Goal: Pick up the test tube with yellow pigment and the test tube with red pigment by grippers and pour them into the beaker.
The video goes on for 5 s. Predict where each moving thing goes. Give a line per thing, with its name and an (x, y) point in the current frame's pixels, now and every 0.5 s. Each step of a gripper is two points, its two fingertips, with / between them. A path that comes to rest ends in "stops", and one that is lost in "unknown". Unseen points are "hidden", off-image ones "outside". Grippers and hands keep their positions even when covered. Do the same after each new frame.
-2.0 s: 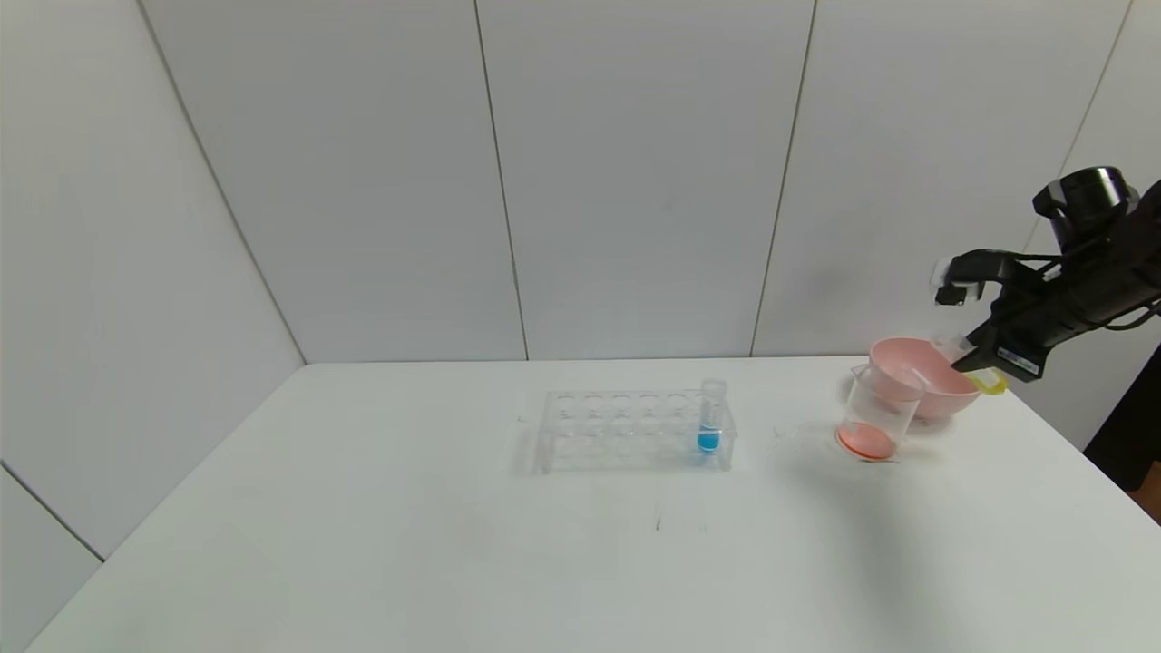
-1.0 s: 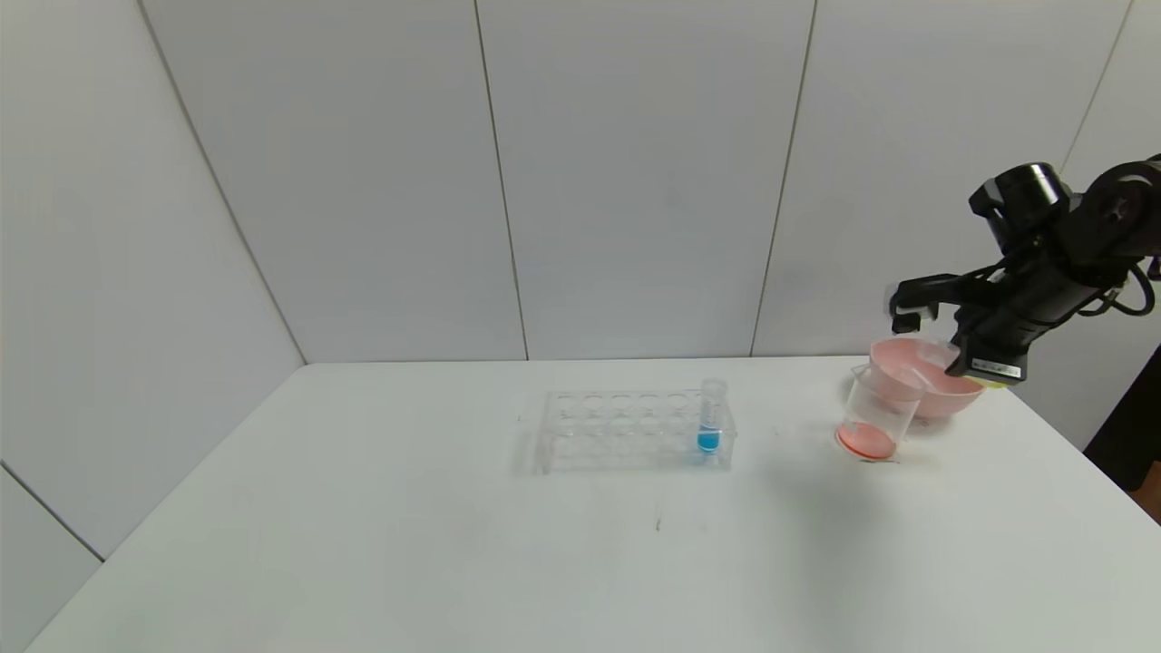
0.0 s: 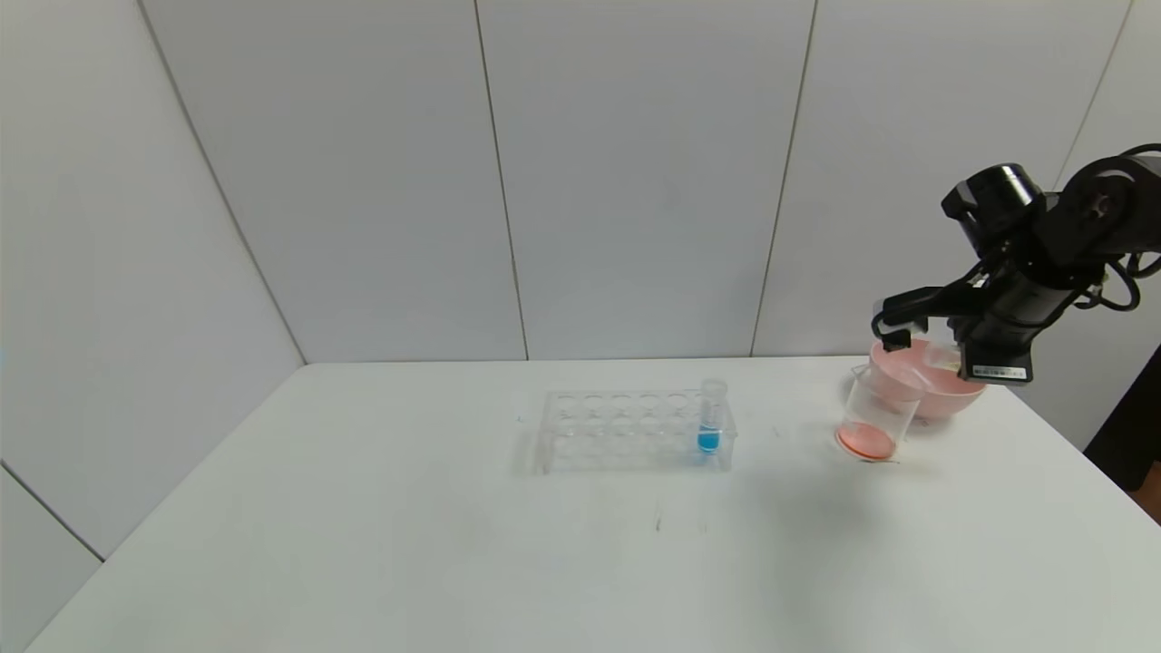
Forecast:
clear test tube for yellow pigment: (974, 366) (971, 366) (972, 361) (979, 350) (985, 341) (986, 334) (975, 338) (953, 345) (936, 333) (944, 307) (964, 303)
robot's right gripper: (963, 370)/(962, 350) (959, 374)/(957, 354) (960, 364)/(957, 344) (963, 358)/(958, 338) (970, 348)/(963, 328) (970, 343)/(962, 323) (958, 346)/(952, 326) (936, 349)/(944, 332) (923, 330)/(939, 320) (935, 296)/(955, 293) (960, 283)/(980, 284)

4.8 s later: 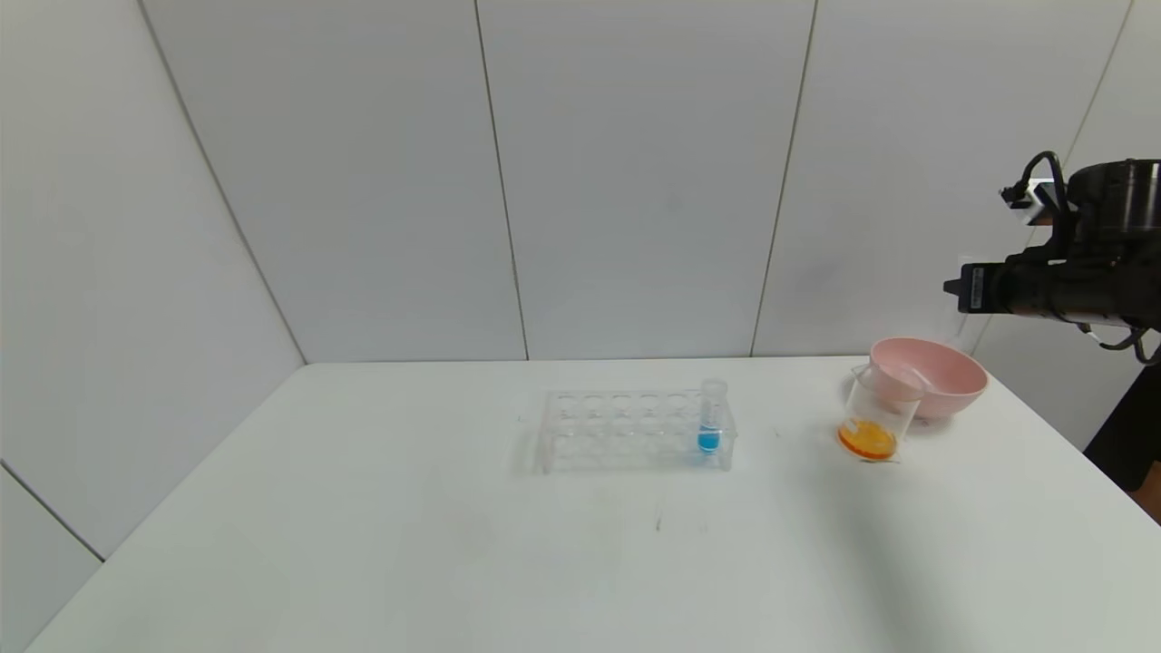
clear test tube for yellow pigment: (967, 296) (960, 313) (953, 329) (947, 339) (918, 365) stops
robot's right gripper: (956, 286)/(977, 287) (961, 290)/(981, 292) (944, 324)/(963, 326) (940, 329)/(960, 331) (923, 324)/(974, 329) (862, 304)/(927, 310) (869, 290)/(948, 294) (1048, 233)/(1154, 245) outside outside (1110, 549)/outside

